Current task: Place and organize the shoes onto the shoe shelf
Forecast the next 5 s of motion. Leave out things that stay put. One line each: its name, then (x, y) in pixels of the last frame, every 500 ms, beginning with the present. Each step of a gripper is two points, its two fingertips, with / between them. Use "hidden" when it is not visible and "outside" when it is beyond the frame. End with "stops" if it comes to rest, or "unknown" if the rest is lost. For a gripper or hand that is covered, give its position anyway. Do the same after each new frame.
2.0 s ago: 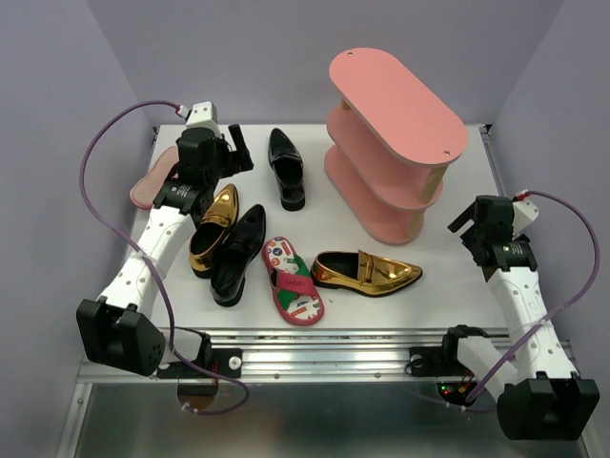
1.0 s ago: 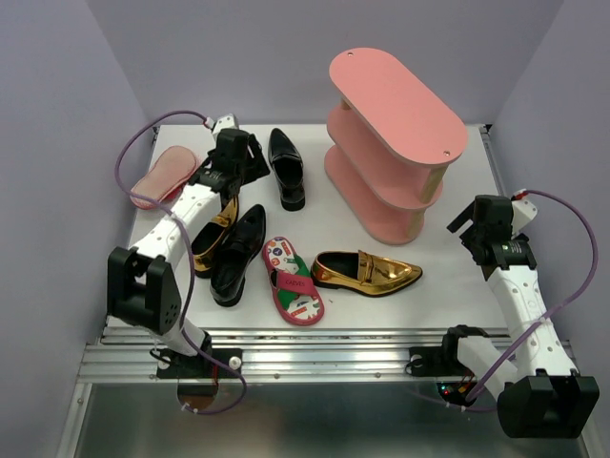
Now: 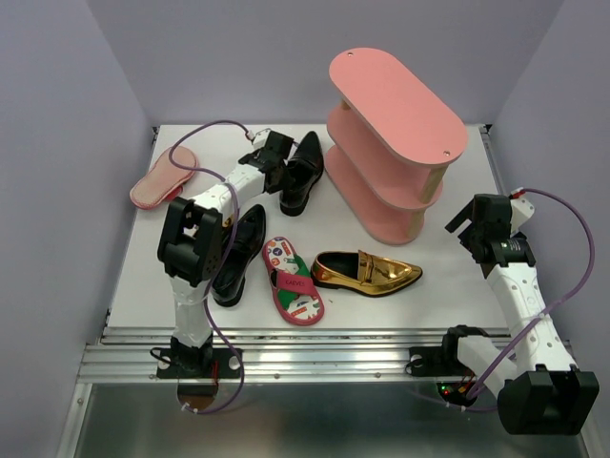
black leather loafer: (302, 174) (294, 188) (313, 195) (342, 204) (367, 200) (377, 200) (381, 207) stops
robot's left gripper: (283, 186)/(283, 186) (267, 192)/(267, 192) (285, 198)/(285, 198) (321, 202)/(321, 202) (345, 196)/(345, 196) (353, 198)/(353, 198) (359, 201)/(361, 201) (346, 197)/(368, 201) (293, 208)/(318, 211) (227, 252)/(251, 245) (238, 267)/(249, 262)

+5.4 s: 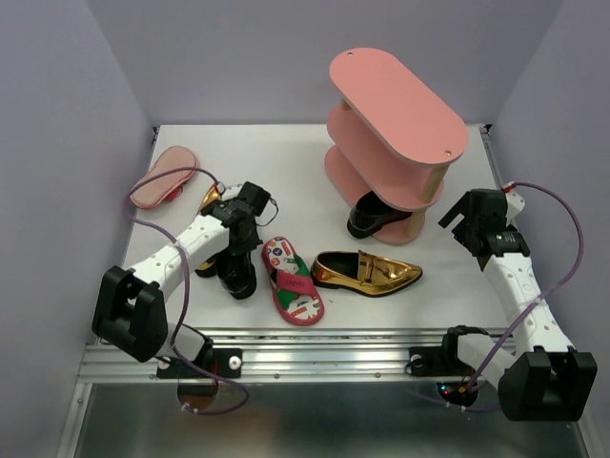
black leather loafer: (235, 253) (256, 211) (277, 176) (282, 187) (281, 189) (277, 189) (264, 194) (286, 192) (310, 188) (332, 180) (343, 175)
robot's left gripper: (245, 248)/(245, 248) (259, 186)/(259, 186) (277, 184)/(280, 185) (264, 171)/(282, 180) (240, 188)/(262, 183) (254, 211)/(260, 209) (241, 209)/(241, 209) (245, 200)/(245, 200) (274, 192)/(274, 192) (298, 181)/(298, 181) (312, 175)/(312, 175)

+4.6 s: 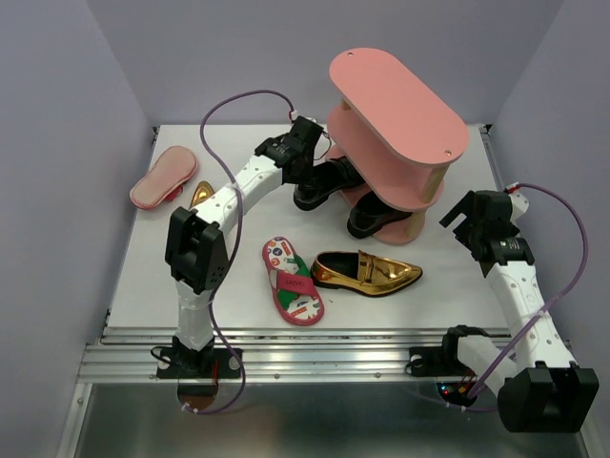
black leather loafer: (335, 178) (344, 174) (351, 169) stops
gold loafer: (205, 228) (205, 228) (205, 228) (205, 228) (205, 228) (205, 228) (205, 228) (205, 228) (223, 219) (274, 185) (274, 189)
robot's left gripper: (300, 180)/(300, 180) (314, 174)/(314, 174) (322, 170)/(322, 170) (323, 167)/(337, 168) (306, 164)/(328, 165) (221, 185)/(243, 182) (195, 214)/(216, 209) (210, 235)/(223, 231) (237, 221)/(237, 221) (278, 192)/(285, 194) (261, 169)/(280, 171)
robot's right gripper: (449, 219)/(476, 242) (449, 219)/(477, 242) (451, 219)/(478, 242) (450, 219)/(477, 242) (448, 220)/(475, 242) (444, 227)/(471, 249) (440, 228)/(468, 249) stops

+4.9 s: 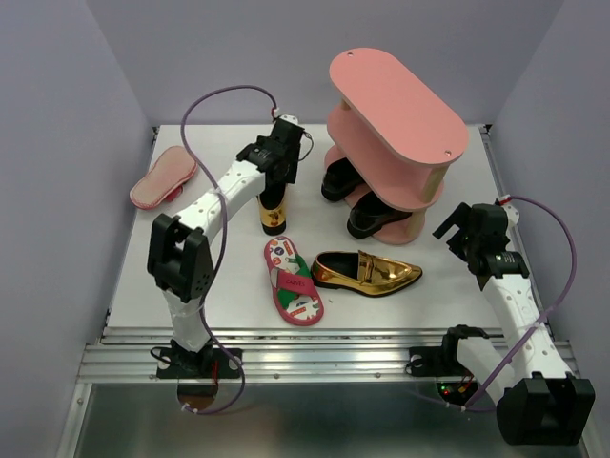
gold loafer: (274, 189) (274, 190) (274, 191) (277, 190) (280, 189) (286, 197) (284, 197) (284, 197) (277, 195) (264, 155) (303, 152)
robot's left gripper: (264, 172)/(284, 175) (250, 215)/(273, 204) (263, 220)/(279, 206) (268, 221)/(275, 214) (260, 210)/(260, 210) (248, 202)/(266, 204) (233, 186)/(263, 181) (240, 222)/(261, 208) (248, 217)/(248, 217) (222, 175)/(222, 175) (255, 158)/(255, 158)

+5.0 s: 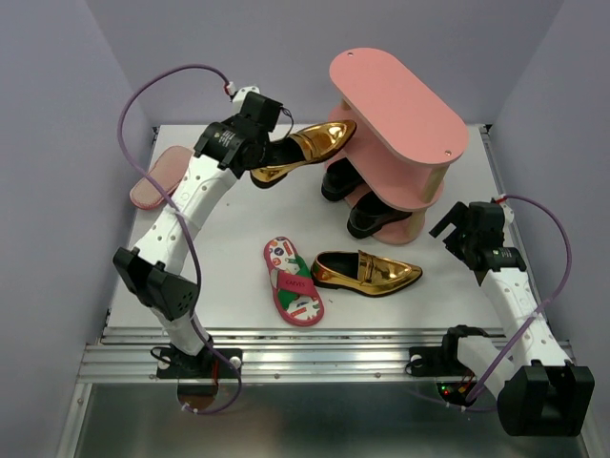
gold loafer: (303, 152) (323, 146) (338, 144) (347, 134) (356, 130) (355, 124) stops
robot's left gripper: (256, 158)/(256, 158) (277, 148)/(277, 148) (294, 143)/(294, 143) (303, 135)/(303, 135) (314, 134)/(314, 134) (315, 129)/(315, 129) (312, 120)/(329, 111) (286, 124)/(306, 116) (290, 224)/(319, 223) (307, 248)/(328, 250) (315, 260)/(315, 260)

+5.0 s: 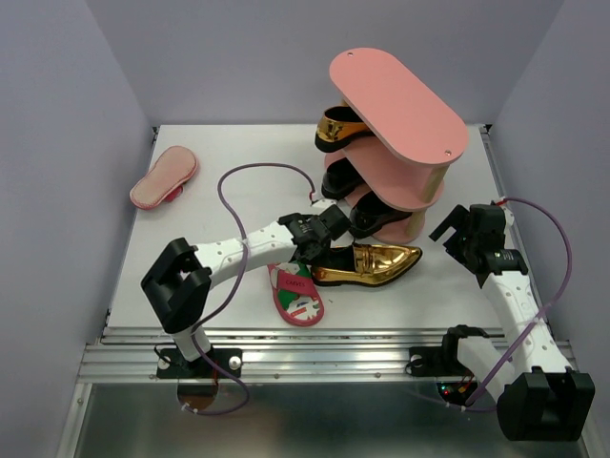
gold loafer: (364, 264) (360, 247) (351, 206) (364, 188) (371, 175) (375, 162) (376, 157) (379, 156) (387, 158) stops
robot's left gripper: (315, 260)/(315, 260) (310, 244)/(310, 244) (289, 216)/(289, 216) (313, 193)/(313, 193) (319, 181)/(319, 181) (327, 169)/(327, 169) (332, 167)/(332, 167) (335, 165)/(335, 165) (342, 151)/(359, 144) (339, 139)/(357, 131) (264, 164)/(286, 157)

